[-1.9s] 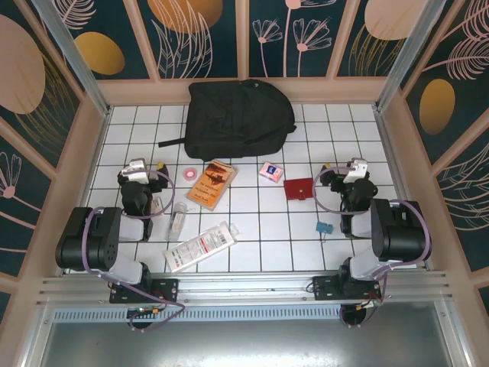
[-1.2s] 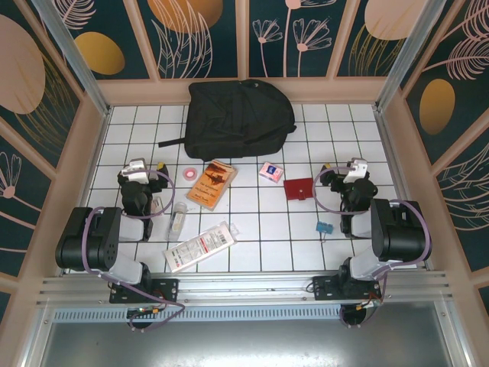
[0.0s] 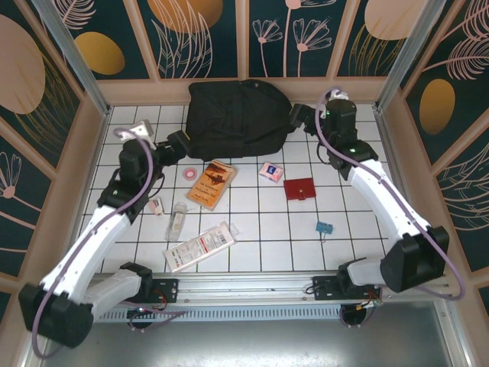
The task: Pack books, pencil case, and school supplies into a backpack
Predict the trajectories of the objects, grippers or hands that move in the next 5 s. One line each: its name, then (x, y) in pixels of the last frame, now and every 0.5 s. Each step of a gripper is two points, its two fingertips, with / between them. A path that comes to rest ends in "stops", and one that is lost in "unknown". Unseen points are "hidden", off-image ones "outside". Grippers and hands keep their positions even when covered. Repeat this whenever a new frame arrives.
black backpack: (237, 120) (237, 120) (237, 121) (242, 124) (244, 128) (245, 133) (245, 135) (244, 136) (241, 138) (231, 141) (231, 142)
orange paperback book: (212, 184) (212, 184) (212, 184) (212, 184) (206, 185) (200, 185) (195, 185) (195, 185) (192, 186) (180, 187) (179, 187)
pink tissue pack: (271, 172) (271, 172) (271, 172) (271, 174) (260, 186) (245, 200) (236, 209) stops
red wallet: (300, 189) (300, 189) (300, 189) (300, 189) (300, 192) (300, 197) stops
pink tape roll: (190, 174) (190, 174) (190, 174) (190, 174) (184, 173) (177, 172) (172, 171) hidden hidden hidden hidden
left gripper: (170, 138)/(186, 138) (185, 134)/(193, 143) (189, 131)/(195, 141) (198, 122)/(205, 132) (212, 107)/(218, 118) (226, 90)/(232, 103) (242, 89)/(246, 103) (259, 111)/(261, 123) (270, 128)/(271, 140) (265, 135)/(265, 146) (263, 138)/(262, 149)
right gripper: (291, 115)/(298, 107) (290, 106)/(295, 109) (290, 115)/(294, 119) (295, 128)/(298, 132) (293, 132)/(296, 136) (290, 133)/(292, 137) (288, 135)/(290, 139) (287, 138)/(289, 141) (283, 144)/(286, 146) (263, 158)/(265, 161) (258, 157)/(261, 161)

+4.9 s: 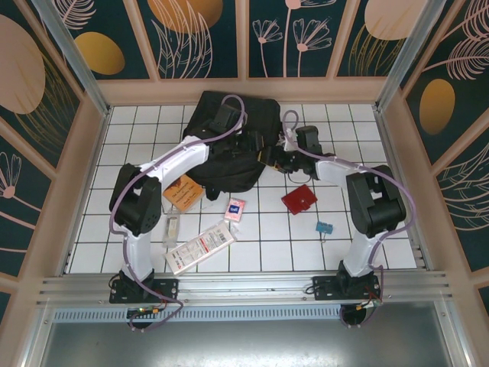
left gripper: (263, 136)/(263, 147) (261, 147)/(261, 157) (260, 158)/(259, 167) (259, 166)/(258, 176) (259, 171)/(258, 181) (258, 176)/(258, 186) (257, 176)/(257, 186) (254, 175)/(254, 185) (250, 168)/(251, 179) (249, 160)/(249, 171) (251, 163)/(251, 174)
right gripper: (258, 158)/(261, 161) (259, 156)/(261, 159) (260, 154)/(262, 157) (262, 154)/(264, 158) (265, 158)/(267, 161) (265, 159)/(267, 162) (260, 168)/(262, 171) (259, 167)/(261, 169) (257, 164)/(259, 166) (254, 161)/(255, 164) (252, 162)/(254, 166)

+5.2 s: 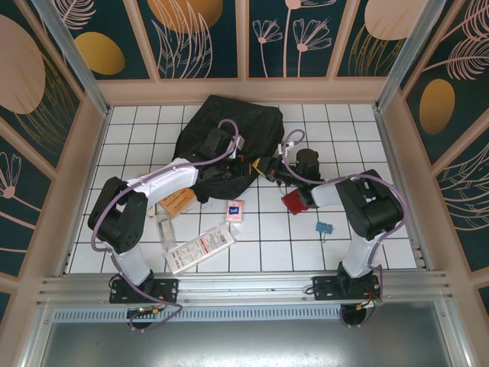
left gripper: (251, 164)/(250, 174) (251, 166)/(250, 176) (248, 170)/(248, 180) (248, 170)/(247, 180) (247, 170)/(247, 180) (245, 173)/(245, 183) (244, 173)/(244, 183) (252, 165)/(252, 176) (253, 163)/(253, 174) (250, 165)/(250, 176) (244, 170)/(244, 181)
right gripper: (252, 163)/(254, 166) (255, 163)/(257, 167) (261, 159)/(264, 164) (261, 163)/(264, 167) (261, 167)/(264, 171) (263, 167)/(264, 169) (262, 167)/(264, 170) (257, 166)/(258, 169) stops

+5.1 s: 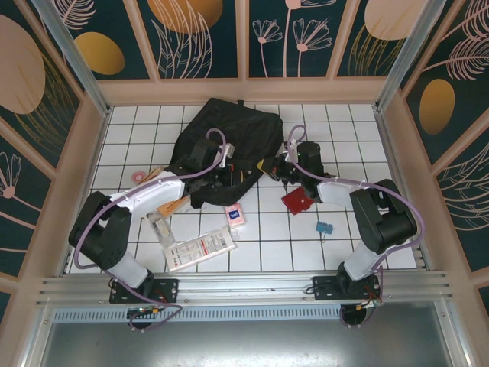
black backpack: (227, 151) (226, 151) (226, 151) (227, 152) (228, 152) (228, 152) (228, 152) (231, 149) (231, 146) (232, 145) (238, 142)
left gripper: (242, 171)/(242, 182) (242, 166)/(242, 176) (252, 152)/(253, 163) (256, 141)/(258, 152) (251, 146)/(253, 157) (245, 161)/(246, 172) (248, 166)/(249, 176) (240, 166)/(241, 177) (235, 165)/(236, 176) (235, 163)/(237, 173) (232, 159)/(234, 170)
right gripper: (257, 164)/(258, 167) (256, 164)/(258, 166) (257, 164)/(258, 167) (258, 165)/(259, 167) (259, 165)/(261, 167) (259, 165)/(261, 167) (259, 165)/(261, 167) (263, 159)/(265, 161) (265, 155)/(274, 162) (250, 165)/(259, 174) (255, 162)/(259, 166)

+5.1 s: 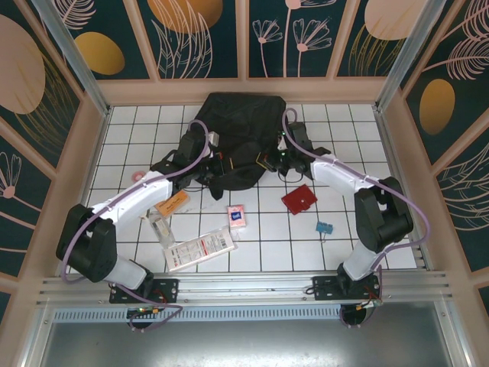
black backpack: (239, 141) (245, 137) (244, 137) (246, 138) (252, 139) stops
left gripper: (231, 158)/(233, 169) (227, 159)/(229, 169) (228, 161)/(230, 171) (248, 158)/(249, 168) (261, 157)/(263, 167) (261, 158)/(263, 168) (260, 158)/(262, 168) (259, 158)/(261, 168) (258, 158)/(260, 168) (256, 158)/(257, 169) (242, 158)/(245, 168)
right gripper: (257, 161)/(260, 164) (267, 155)/(269, 158) (273, 143)/(275, 146) (279, 133)/(283, 139) (279, 156)/(289, 170) (271, 161)/(280, 178) (267, 161)/(276, 179) (265, 161)/(274, 180) (263, 162)/(272, 180) (263, 165)/(270, 176) (267, 166)/(274, 175)

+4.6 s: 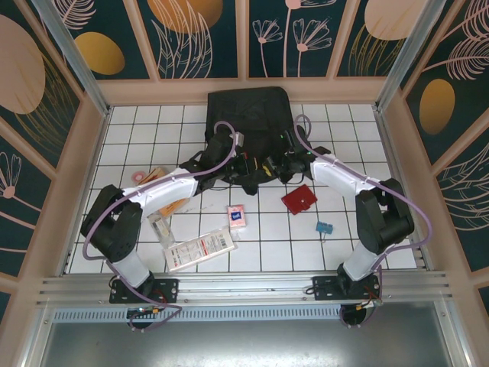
left gripper: (255, 158)/(257, 169) (239, 158)/(241, 168) (230, 156)/(233, 167) (227, 156)/(230, 167) (241, 160)/(244, 170) (240, 159)/(243, 169) (239, 158)/(241, 168) (235, 154)/(237, 164) (230, 148)/(231, 159) (221, 145)/(223, 155) (215, 145)/(217, 155)
right gripper: (263, 166)/(269, 175) (267, 166)/(276, 175) (266, 156)/(280, 169) (262, 150)/(280, 170) (253, 163)/(267, 191) (252, 167)/(264, 188) (251, 172)/(262, 186) (251, 173)/(260, 184) (251, 175)/(259, 182) (255, 181)/(261, 186) (254, 179)/(259, 183)

